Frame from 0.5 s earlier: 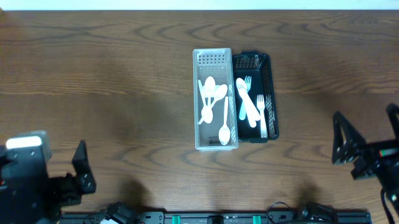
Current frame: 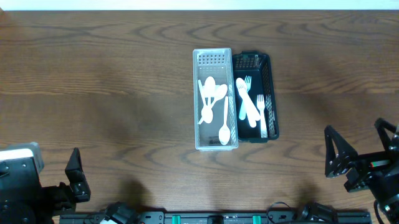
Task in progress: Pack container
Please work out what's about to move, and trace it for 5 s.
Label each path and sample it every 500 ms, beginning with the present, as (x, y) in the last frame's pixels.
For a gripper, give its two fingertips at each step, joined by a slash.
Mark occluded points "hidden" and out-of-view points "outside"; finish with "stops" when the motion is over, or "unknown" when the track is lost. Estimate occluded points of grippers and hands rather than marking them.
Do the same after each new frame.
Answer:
robot's left gripper: (21, 157)/(76, 151) (21, 157)/(76, 152) (21, 157)/(76, 152) (20, 157)/(76, 151) (21, 157)/(76, 152) (20, 157)/(76, 152) (20, 157)/(76, 152) (20, 157)/(76, 152) (16, 165)/(71, 155) (17, 170)/(56, 143) (73, 148)/(104, 130)
robot's right gripper: (327, 127)/(375, 120) (327, 130)/(374, 124) (336, 138)/(385, 138) (306, 140)/(345, 139) (291, 145)/(324, 142) (286, 149)/(317, 147) stops

